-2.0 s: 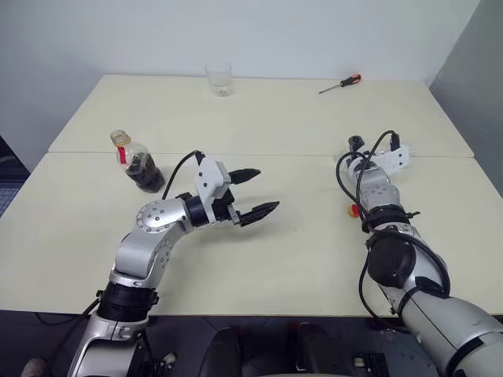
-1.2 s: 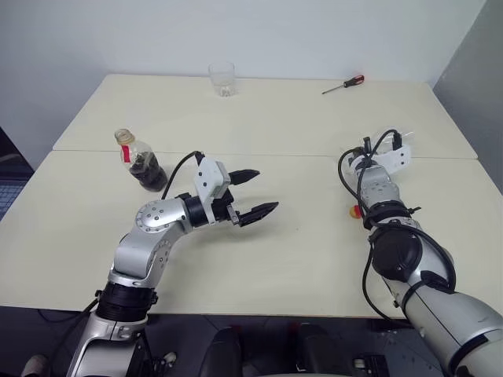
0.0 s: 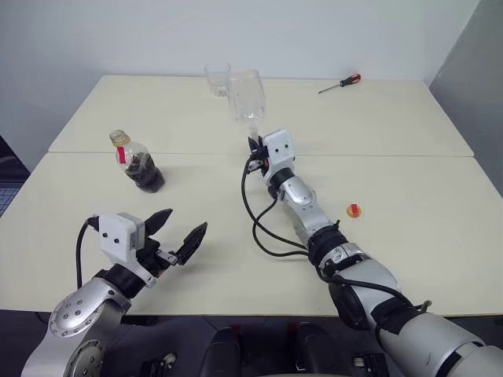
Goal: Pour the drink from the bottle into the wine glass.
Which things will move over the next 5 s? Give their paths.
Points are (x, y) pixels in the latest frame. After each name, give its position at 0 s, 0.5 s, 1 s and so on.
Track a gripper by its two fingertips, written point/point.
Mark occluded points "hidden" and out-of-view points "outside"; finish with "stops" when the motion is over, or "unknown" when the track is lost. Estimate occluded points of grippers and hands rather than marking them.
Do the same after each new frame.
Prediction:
clear wine glass: (249, 111) (251, 132) (252, 154) (252, 158) stops
left gripper: (173, 209)/(207, 222) (171, 207)/(206, 220) (169, 205)/(205, 217) (171, 205)/(207, 217) (174, 209)/(208, 218) (161, 217)/(196, 218) (121, 191)/(163, 191) (113, 183)/(155, 182) (117, 174)/(159, 173) (126, 165)/(168, 164) (129, 153)/(171, 152)
right gripper: (249, 137)/(259, 136) (241, 162)/(258, 153) (233, 186)/(256, 171) (230, 193)/(257, 174) (250, 202)/(275, 182) (288, 218)/(311, 196) (281, 228)/(303, 195) (281, 214)/(305, 185) (278, 215)/(301, 185) stops

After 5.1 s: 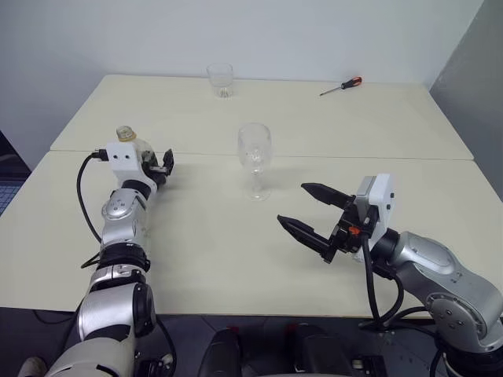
plastic cola bottle: (142, 159) (151, 158) (165, 147) (195, 118) (197, 113) (200, 110) (202, 107) (203, 106) (205, 104) (204, 101) (205, 99)
left gripper: (129, 150)/(171, 148) (139, 148)/(162, 148) (155, 139)/(178, 141) (193, 110)/(214, 118) (202, 102)/(219, 113) (209, 96)/(222, 112) (214, 94)/(218, 114) (216, 94)/(215, 116) (220, 94)/(215, 116) (220, 91)/(213, 113) (221, 90)/(213, 112)
right gripper: (277, 216)/(301, 185) (278, 214)/(303, 184) (278, 206)/(302, 177) (274, 183)/(300, 153) (265, 165)/(292, 135) (259, 156)/(286, 126) (257, 152)/(285, 122) stops

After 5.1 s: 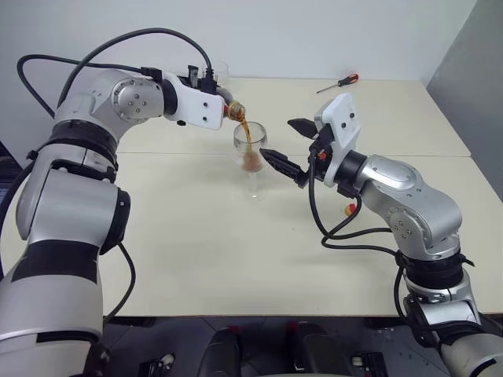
plastic cola bottle: (205, 99) (206, 95) (206, 95) (207, 94) (207, 92) (206, 88) (206, 88) (205, 89) (206, 93) (189, 102) (165, 128)
left gripper: (221, 90)/(213, 112) (222, 86)/(213, 108) (222, 86)/(213, 108) (223, 86)/(214, 108) (223, 84)/(213, 106) (223, 81)/(213, 103) (223, 81)/(213, 103) (216, 82)/(215, 101) (207, 86)/(222, 100) (185, 96)/(209, 103) (157, 120)/(185, 124)
right gripper: (259, 149)/(287, 122) (259, 149)/(287, 122) (259, 149)/(286, 122) (259, 149)/(285, 123) (259, 149)/(286, 123) (259, 148)/(286, 122) (259, 148)/(286, 122) (260, 155)/(286, 128) (261, 167)/(286, 137) (261, 191)/(283, 157) (264, 198)/(287, 165)

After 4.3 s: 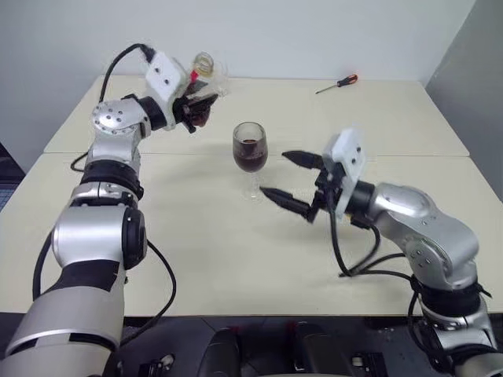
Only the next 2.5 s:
plastic cola bottle: (199, 91) (175, 117) (151, 143) (132, 164) stops
left gripper: (196, 86)/(219, 95) (168, 111)/(195, 116) (140, 135)/(171, 137) (114, 154)/(155, 152) (129, 188)/(166, 187) (156, 221)/(189, 221)
right gripper: (259, 188)/(281, 154) (263, 195)/(285, 162) (267, 203)/(289, 170) (270, 208)/(293, 176) (299, 213)/(325, 190) (333, 215)/(366, 203)

